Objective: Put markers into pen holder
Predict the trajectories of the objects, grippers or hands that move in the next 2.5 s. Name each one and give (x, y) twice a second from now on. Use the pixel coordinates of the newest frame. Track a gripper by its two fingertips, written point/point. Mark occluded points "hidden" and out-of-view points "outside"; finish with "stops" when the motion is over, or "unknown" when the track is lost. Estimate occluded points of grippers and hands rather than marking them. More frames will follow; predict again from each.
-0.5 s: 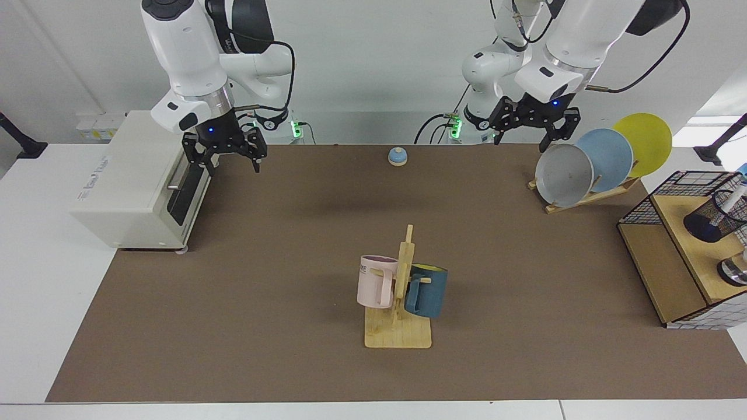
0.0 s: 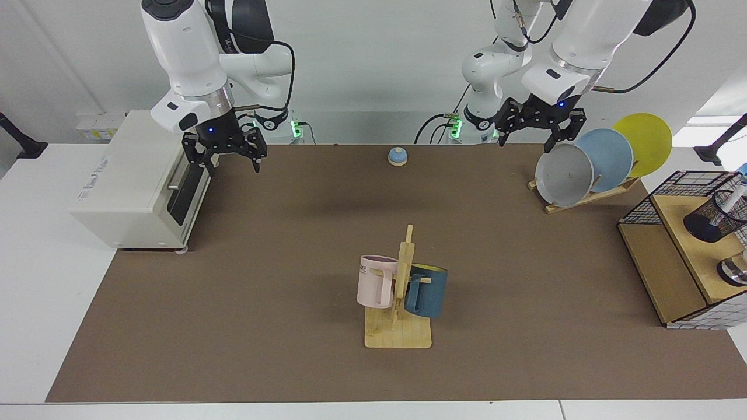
robot's left gripper: (502, 145)/(544, 151) (508, 147)/(550, 152) (523, 149)/(566, 153) (535, 140)/(579, 145) (541, 131)/(583, 136) (540, 130)/(582, 135)

